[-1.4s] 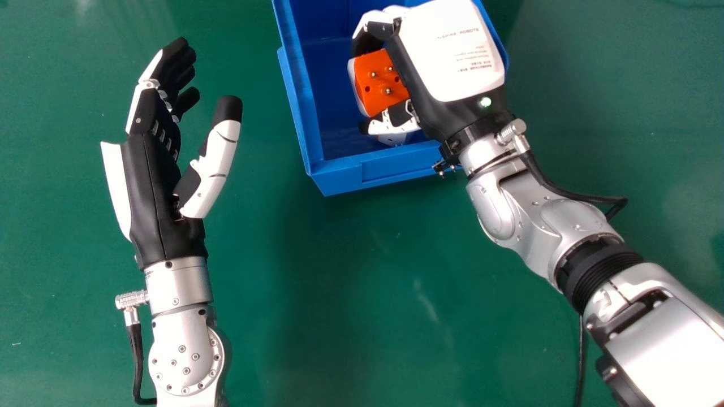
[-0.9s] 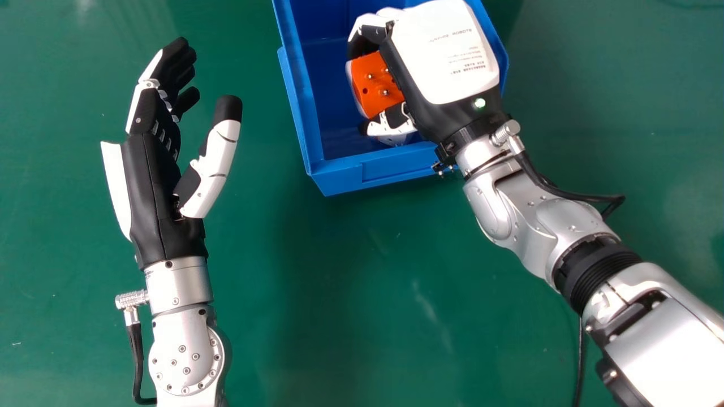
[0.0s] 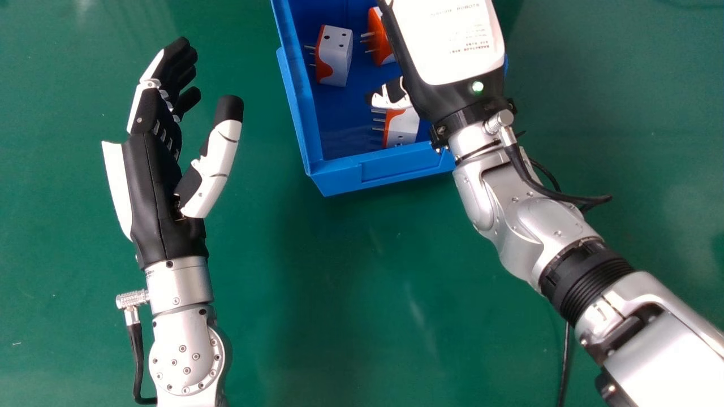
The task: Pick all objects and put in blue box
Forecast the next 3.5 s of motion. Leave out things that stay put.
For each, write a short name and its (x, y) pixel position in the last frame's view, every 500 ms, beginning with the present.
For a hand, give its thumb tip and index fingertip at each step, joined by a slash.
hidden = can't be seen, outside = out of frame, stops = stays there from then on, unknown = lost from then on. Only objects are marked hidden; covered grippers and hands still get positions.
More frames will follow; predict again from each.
left robot hand: (230, 99)/(184, 41) (232, 97)/(183, 37) (234, 99)/(185, 38) (233, 106)/(185, 46) (232, 113)/(186, 54) stops
right robot hand: (368, 98)/(368, 0) (364, 95)/(436, 0) (372, 126)/(511, 0) (412, 132)/(524, 20) (450, 132)/(523, 42) (457, 138)/(528, 49) (463, 144)/(534, 57) (467, 148)/(537, 61)

